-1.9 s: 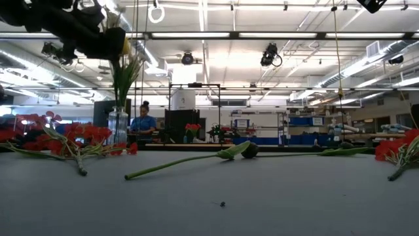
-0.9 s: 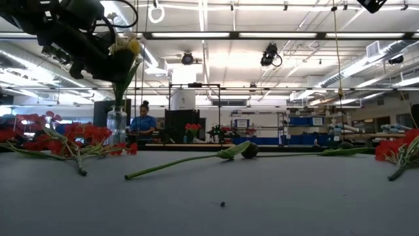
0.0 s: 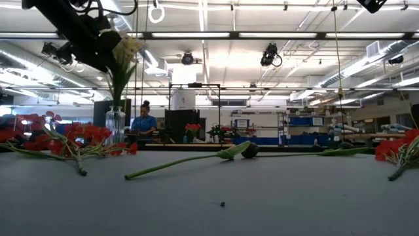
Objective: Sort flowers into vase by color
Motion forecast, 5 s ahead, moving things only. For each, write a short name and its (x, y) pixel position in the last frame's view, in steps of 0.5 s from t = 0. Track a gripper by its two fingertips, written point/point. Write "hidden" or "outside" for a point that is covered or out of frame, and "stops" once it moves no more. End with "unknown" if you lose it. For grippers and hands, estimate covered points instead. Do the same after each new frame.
robot's left gripper: (107, 72)/(118, 71) (100, 67)/(113, 64) (66, 80)/(82, 72) (81, 107)/(102, 93) (44, 112)/(75, 96) (31, 130)/(75, 115) (55, 118)/(90, 93) (103, 90)/(115, 49) (120, 75)/(121, 31) (119, 77)/(121, 33) (126, 82)/(134, 43)
robot's right gripper: outside outside outside outside outside outside outside/(287, 4) (359, 50)/(367, 66) (407, 114)/(381, 115) outside/(394, 151) outside/(398, 168)

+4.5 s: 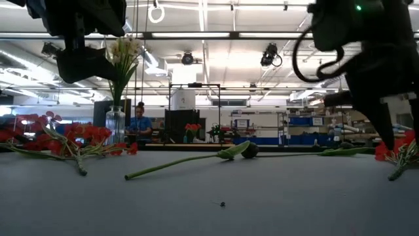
red flower sprig: (402, 153) (398, 157) (376, 106) (316, 52) (204, 10) (187, 8) (182, 10) (172, 14) (160, 19) (150, 17) (142, 10)
robot's left gripper: (119, 77)/(121, 33) (126, 82)/(134, 43) (126, 83)/(132, 45) (150, 35)/outside outside outside outside outside (179, 3)/(179, 3) outside outside
robot's right gripper: outside/(394, 151) outside/(398, 168) (359, 132)/(359, 133) (262, 39)/(263, 41) outside outside outside outside outside outside outside

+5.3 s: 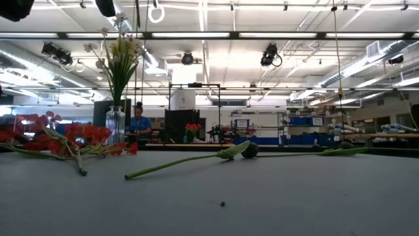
red flower sprig: (137, 7) (135, 7) (134, 8) (128, 9) hidden hidden hidden hidden hidden hidden hidden
robot's right gripper: outside (318, 11)/(318, 11) stops

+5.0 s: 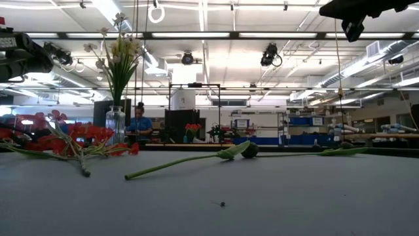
robot's left gripper: outside outside outside outside outside outside (173, 28)/(175, 21) (172, 33)/(175, 26) (170, 40)/(174, 34) (168, 46)/(172, 41) (169, 49)/(172, 45)
robot's right gripper: (319, 13)/(319, 14) (319, 13)/(319, 14) (319, 12)/(319, 14) (319, 12)/(319, 14) (319, 12)/(319, 14) (319, 12)/(319, 14) outside (291, 75)/(291, 76) (311, 139)/(320, 143) (311, 148)/(324, 152) (315, 156)/(327, 159)

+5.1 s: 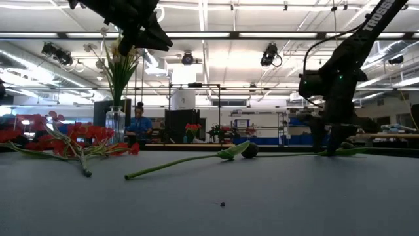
dark purple tulip: (318, 151) (323, 151) (309, 141) (269, 97) (211, 41) (173, 17) (164, 19) (155, 21) (151, 19) (148, 17) (147, 16)
dark purple tulip: (204, 157) (204, 157) (205, 157) (197, 160) (189, 163) stops
robot's left gripper: (169, 50)/(172, 45) (169, 50)/(172, 45) (170, 49)/(173, 44) (171, 46)/(178, 33) (169, 32)/(175, 16) (168, 14)/outside (166, 9)/outside (165, 5)/(165, 5) (160, 5)/(160, 5) (156, 3)/(156, 3) (156, 3)/(156, 3)
robot's right gripper: (318, 157)/(329, 160) (325, 160)/(326, 160) (312, 145)/(312, 145) (258, 102)/(258, 102) (221, 33)/(221, 34) outside outside outside/(164, 0) outside outside outside

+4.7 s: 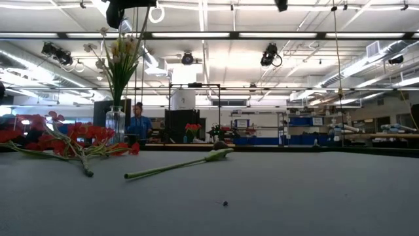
dark purple tulip: (147, 16) (147, 16) (147, 16) (146, 14) (145, 12) (144, 11) (143, 12) (141, 13) (139, 16) (140, 15) (129, 16)
robot's left gripper: (156, 3)/(156, 3) (156, 2)/(156, 2) (156, 3)/(156, 3) (156, 5)/(156, 4) (153, 5)/(153, 4) outside outside outside outside outside outside
robot's right gripper: outside outside/(280, 4) (297, 12)/(297, 17) (301, 13)/(301, 18) (311, 19)/(311, 24) (311, 16)/(311, 21) (313, 10)/(312, 16) (316, 4)/(315, 10) stops

